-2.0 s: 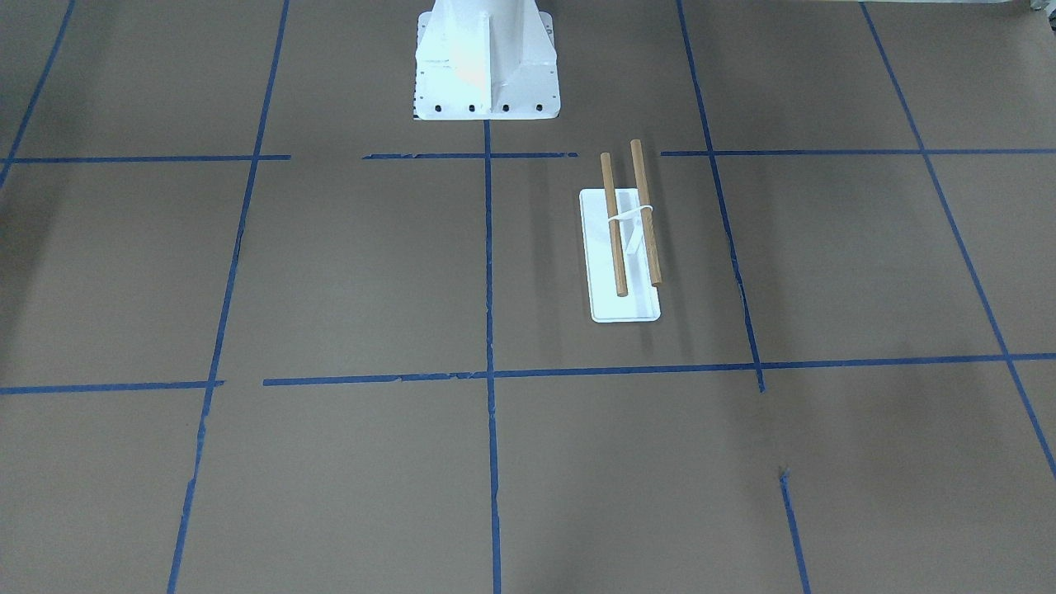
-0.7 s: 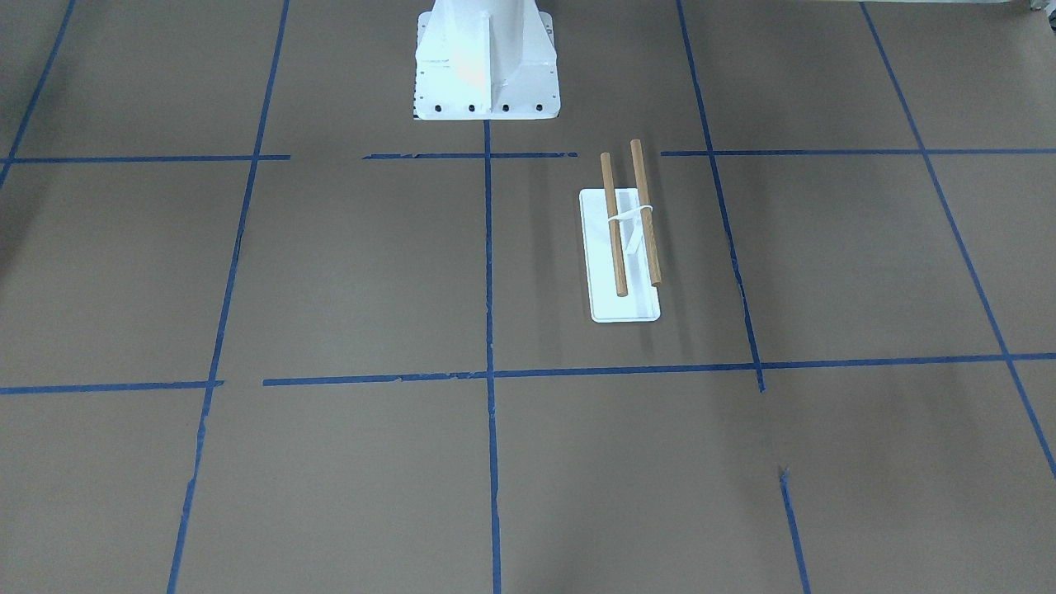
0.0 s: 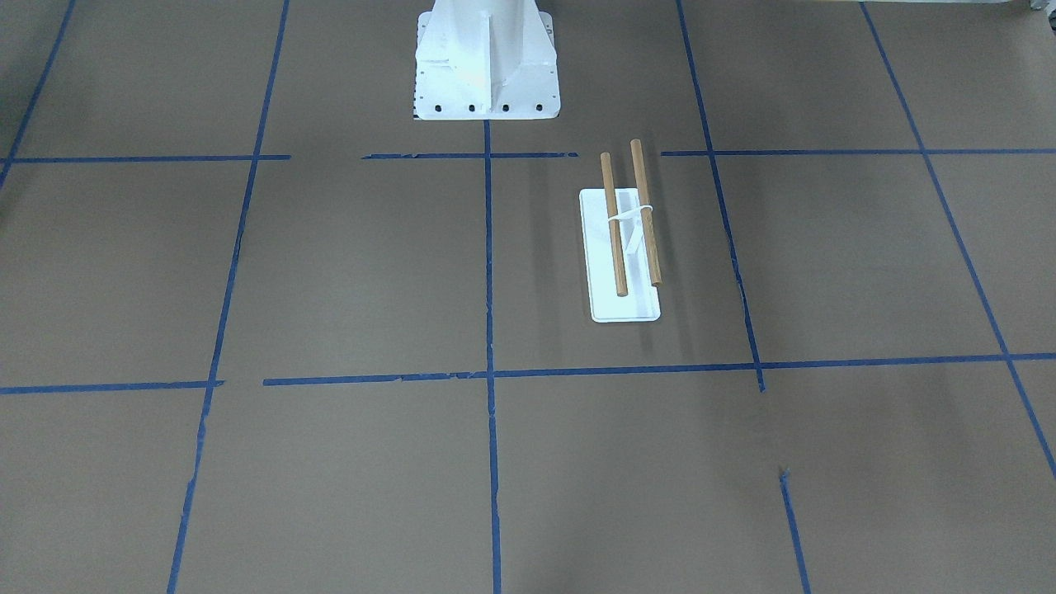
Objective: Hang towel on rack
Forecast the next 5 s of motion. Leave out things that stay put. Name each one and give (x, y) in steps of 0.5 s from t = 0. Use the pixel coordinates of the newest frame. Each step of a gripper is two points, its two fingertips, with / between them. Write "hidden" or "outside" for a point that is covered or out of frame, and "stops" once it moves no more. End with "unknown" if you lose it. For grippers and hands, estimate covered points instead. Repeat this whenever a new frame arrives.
purple towel: hidden hidden hidden hidden hidden (383, 287) (464, 250) (479, 243) stops
robot's left gripper: outside outside outside outside outside (1019, 268)/(969, 251) (910, 269)/(881, 253) (726, 247)/(701, 239) (598, 222)/(569, 227) (540, 218)/(504, 226) (520, 211)/(485, 217)
robot's right gripper: outside outside outside outside (114, 335)/(106, 337) (366, 279)/(360, 282) (462, 230)/(455, 233) (478, 221)/(471, 225) stops

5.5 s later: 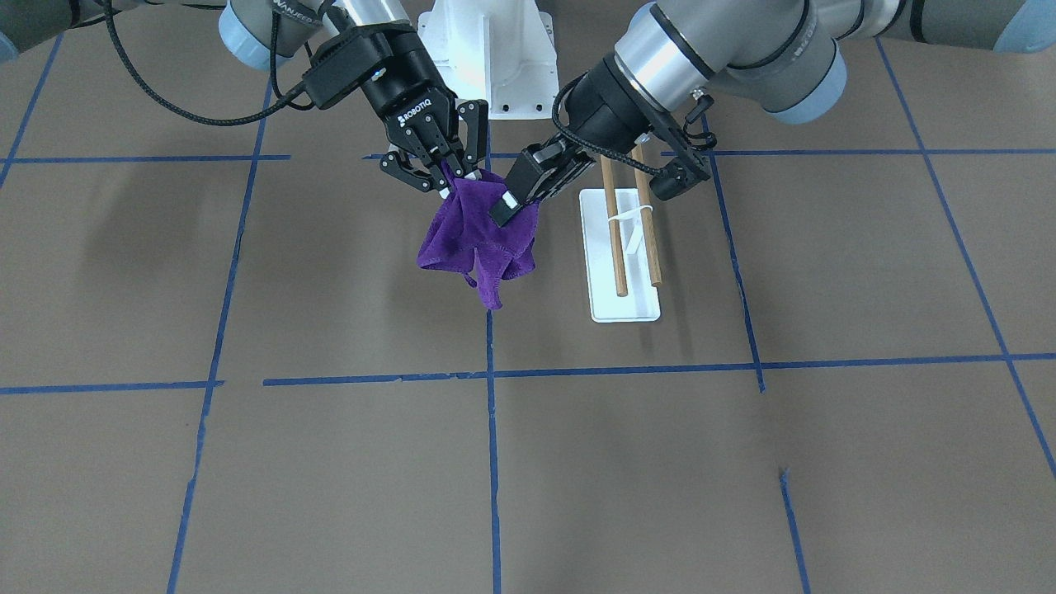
purple towel: (480, 234) (477, 233) (484, 238) (493, 245) (506, 242) (533, 227) (578, 223) (611, 221) (615, 228) (618, 235) (620, 241)
robot's left gripper: (502, 216)/(491, 218) (496, 209)/(495, 209) (495, 201)/(494, 201) (497, 198)/(496, 198) (520, 174)/(519, 174) (527, 166)/(526, 166) (574, 154)/(572, 154) (647, 179)/(645, 179) (719, 204)/(718, 205) (738, 216)/(733, 218) (765, 216)/(724, 232)
robot's right gripper: (480, 209)/(473, 213) (480, 206)/(465, 214) (489, 184)/(435, 216) (421, 164)/(360, 199) (318, 170)/(254, 202) (156, 232)/(84, 257) (82, 262)/(0, 278) (25, 261)/outside outside outside outside

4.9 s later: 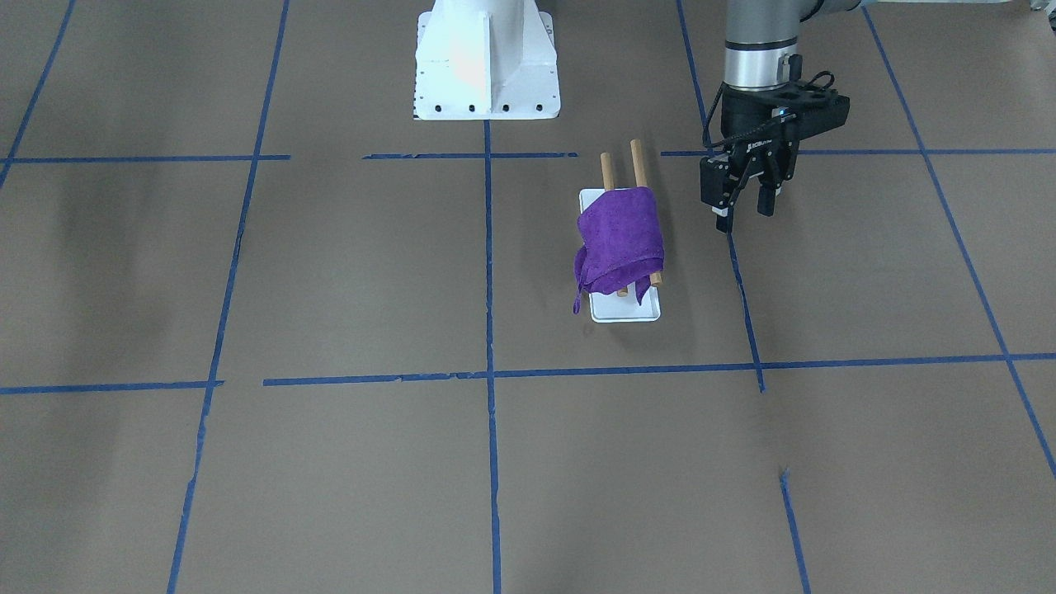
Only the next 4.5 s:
robot's left gripper: (761, 217)/(725, 231) (792, 219)/(734, 236) (921, 254)/(847, 266) outside/(987, 267) outside outside stops

